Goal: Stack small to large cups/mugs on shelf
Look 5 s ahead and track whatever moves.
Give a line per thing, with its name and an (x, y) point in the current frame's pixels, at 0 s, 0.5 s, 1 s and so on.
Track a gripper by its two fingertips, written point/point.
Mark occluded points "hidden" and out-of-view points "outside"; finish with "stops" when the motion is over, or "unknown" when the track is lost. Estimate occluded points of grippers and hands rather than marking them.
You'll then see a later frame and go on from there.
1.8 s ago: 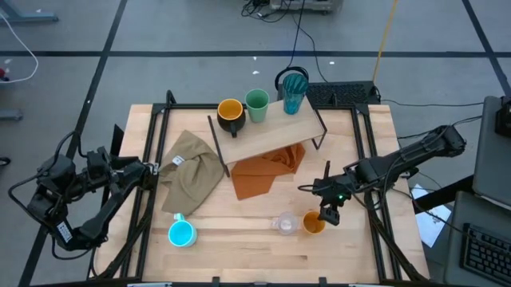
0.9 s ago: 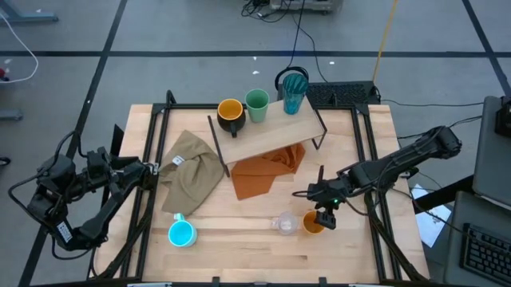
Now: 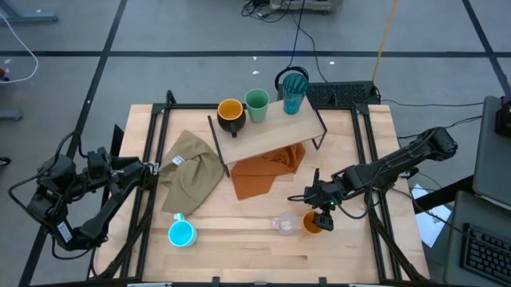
small orange cup: (313, 222) (313, 222) (314, 222) (315, 217) (310, 199) (303, 165) (303, 134) (303, 123) (305, 117) stops
robot's right gripper: (312, 222)/(313, 209) (312, 221)/(313, 208) (311, 214)/(312, 210) (315, 207)/(315, 207) (310, 190)/(310, 190) (306, 155)/(306, 155) (309, 119)/(309, 119) (307, 113)/(307, 113) (306, 109)/(306, 109) (303, 110)/(303, 110) (303, 112)/(303, 112)

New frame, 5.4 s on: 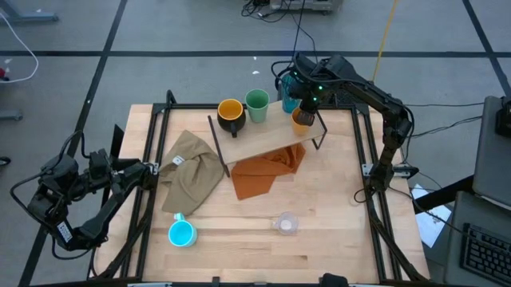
robot's right gripper: (304, 113)/(304, 113) (304, 113)/(304, 113) (302, 113)/(302, 113) (302, 114)/(302, 114) (302, 114)/(302, 113) (301, 116)/(301, 115) (304, 123)/(305, 122) (305, 119)/(305, 118) (304, 120)/(306, 116) (304, 121)/(306, 116) (305, 114)/(308, 109)

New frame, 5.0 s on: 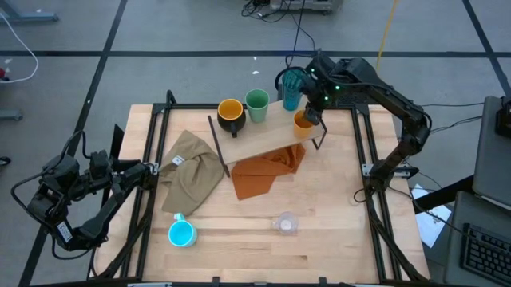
robot's left gripper: (140, 162)/(144, 170) (139, 160)/(143, 169) (139, 160)/(143, 169) (141, 164)/(144, 173) (143, 163)/(146, 172) (154, 172)/(154, 184) (138, 177)/(142, 190) (106, 129)/(114, 140) (99, 140)/(106, 150) (146, 154)/(149, 164) (161, 154)/(162, 163)
robot's right gripper: (305, 114)/(308, 109) (312, 108)/(314, 102) (336, 135)/(335, 127) (327, 163)/(325, 155) (318, 182)/(315, 175) (317, 184)/(314, 176) (317, 183)/(314, 175) (314, 183)/(311, 176) (309, 187)/(306, 179) stops

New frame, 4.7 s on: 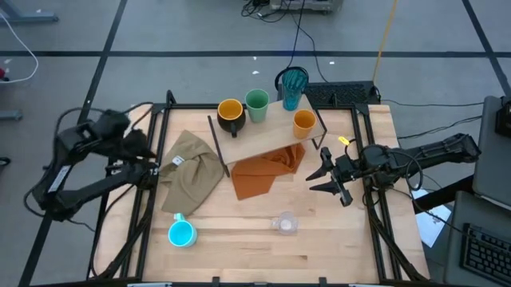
robot's left gripper: (158, 157)/(159, 167) (164, 156)/(165, 165) (175, 176)/(175, 186) (177, 199)/(178, 209) (170, 219)/(174, 229) (173, 223)/(180, 231) (165, 228)/(173, 235) (165, 230)/(174, 236) (167, 232)/(175, 238) (170, 236)/(177, 243) (173, 238)/(175, 240)

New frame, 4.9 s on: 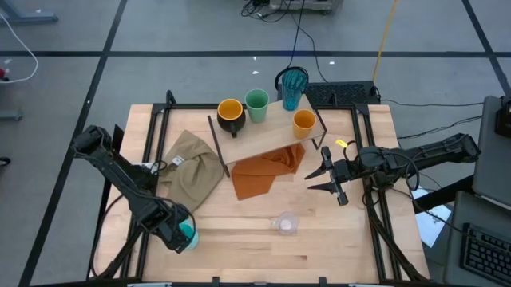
light blue mug: (184, 236) (177, 248) (174, 226) (183, 212) (193, 203) (215, 197) (220, 193) (221, 195) (223, 193) (232, 188) (236, 187)
robot's left gripper: (172, 237)/(176, 241) (170, 240)/(170, 240) (168, 216)/(168, 216) (177, 202)/(177, 202) (187, 192)/(187, 192) (211, 183)/(211, 183) (217, 179)/(217, 179) (216, 182)/(216, 182) (216, 180)/(216, 180) (227, 173)/(227, 173) (232, 172)/(232, 172)
robot's right gripper: (307, 187)/(305, 179) (307, 187)/(305, 179) (300, 185)/(297, 176) (277, 190)/(273, 172) (269, 191)/(266, 173) (270, 192)/(266, 174) (270, 192)/(266, 175) (270, 192)/(266, 175) (270, 192)/(266, 175) (268, 186)/(265, 169) (265, 186)/(261, 169)

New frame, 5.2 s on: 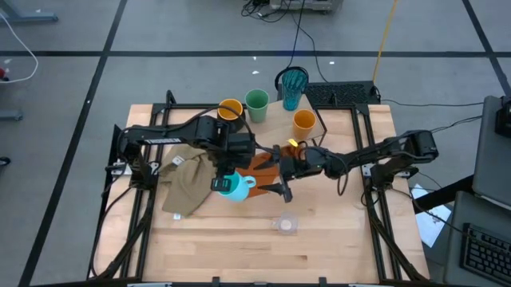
light blue mug: (236, 187) (236, 187) (236, 187) (235, 185) (235, 184) (234, 182) (234, 181) (234, 180) (233, 177) (234, 173) (237, 167)
robot's left gripper: (232, 172)/(232, 172) (232, 172)/(232, 172) (232, 172)/(232, 172) (232, 171)/(232, 171) (232, 170)/(232, 171) (233, 169)/(232, 173) (230, 167)/(230, 172) (230, 166)/(229, 176) (221, 160)/(221, 173) (177, 133)/(177, 149) (147, 125)/(146, 135)
robot's right gripper: (257, 186)/(254, 169) (253, 186)/(250, 169) (251, 186)/(248, 170) (250, 180)/(249, 177) (249, 178)/(249, 176) (249, 177)/(249, 175) (249, 176)/(249, 174) (249, 175)/(249, 173) (249, 174)/(249, 171) (252, 169)/(252, 167) (256, 167)/(256, 165)

